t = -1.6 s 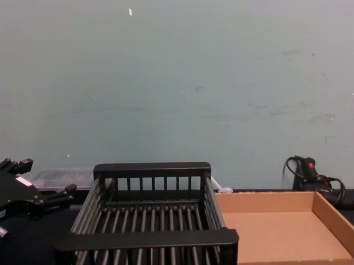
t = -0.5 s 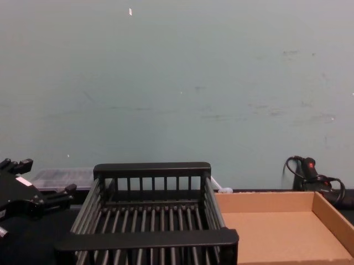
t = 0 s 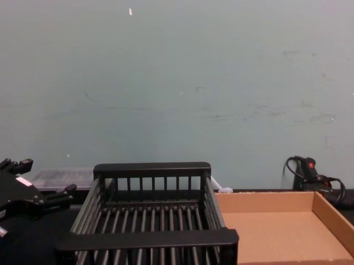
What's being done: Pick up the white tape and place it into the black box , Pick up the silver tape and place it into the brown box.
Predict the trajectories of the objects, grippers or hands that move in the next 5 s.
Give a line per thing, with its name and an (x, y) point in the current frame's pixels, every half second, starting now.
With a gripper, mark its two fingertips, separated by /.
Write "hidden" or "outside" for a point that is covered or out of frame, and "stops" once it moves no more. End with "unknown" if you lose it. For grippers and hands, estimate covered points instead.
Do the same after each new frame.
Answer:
white tape roll: hidden hidden hidden (334, 238) (283, 199) (245, 194) (207, 188) (191, 185) (184, 202) (175, 241) (176, 243)
right gripper: outside outside outside outside (289, 183)/(292, 181) (252, 177)/(255, 175) (216, 172)/(218, 169) (200, 169)/(202, 166) (197, 169)/(202, 164) (190, 173)/(210, 159) (186, 176)/(215, 157)

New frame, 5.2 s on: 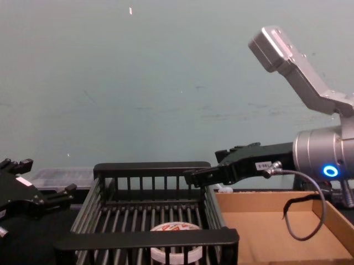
right gripper: (185, 177)/(216, 156) (225, 203)/(253, 177) (266, 228)/(290, 198) (288, 258)/(311, 234) outside outside outside outside outside outside outside

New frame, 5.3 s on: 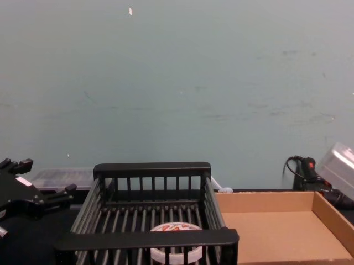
silver tape roll: hidden hidden (289, 248) (291, 227) (292, 214) (292, 217) (290, 229) (288, 241) stops
right gripper: outside outside (285, 237)/(294, 229) (289, 217)/(298, 210) (292, 204)/(300, 198) (291, 205)/(301, 198) (285, 209)/(307, 195) (280, 212)/(312, 193) (287, 205)/(324, 183) (299, 200)/(341, 177) (308, 209)/(353, 184)

